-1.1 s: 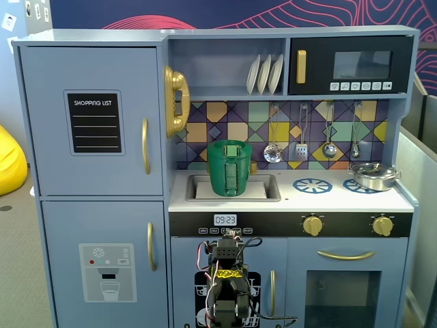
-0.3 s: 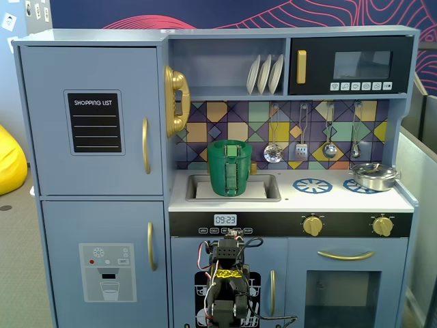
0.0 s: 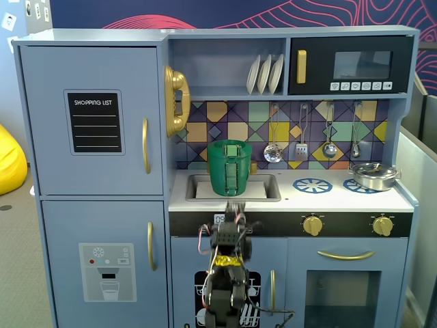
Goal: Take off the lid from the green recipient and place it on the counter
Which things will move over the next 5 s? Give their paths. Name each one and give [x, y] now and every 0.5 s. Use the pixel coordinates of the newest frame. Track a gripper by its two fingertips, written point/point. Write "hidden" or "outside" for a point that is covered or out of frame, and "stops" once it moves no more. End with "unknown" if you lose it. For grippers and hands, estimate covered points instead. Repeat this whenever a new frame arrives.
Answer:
green plastic lid: [229, 148] [229, 148] [229, 148] [229, 148] [229, 148] [229, 148] [229, 148] [231, 144] [251, 143] [293, 152] [306, 177]
black robot gripper: [236, 236]/[236, 230] [233, 185]/[233, 178] [232, 164]/[232, 153] [233, 158]/[233, 143] [233, 157]/[233, 141] [233, 156]/[233, 142] [232, 156]/[232, 143] [232, 151]/[232, 141] [248, 150]/[248, 140] [287, 163]/[287, 153] [298, 188]/[299, 178]

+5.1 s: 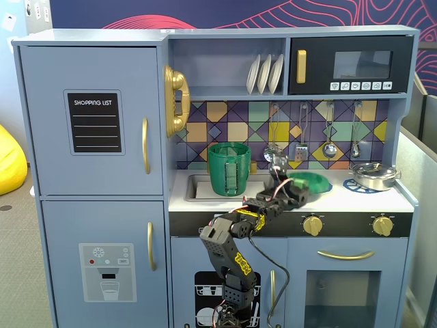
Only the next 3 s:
black robot gripper: [299, 194]/[300, 184] [300, 197]/[301, 185] [298, 197]/[300, 183] [266, 218]/[267, 207] [234, 244]/[234, 237] [232, 259]/[232, 253] [233, 255]/[233, 250]

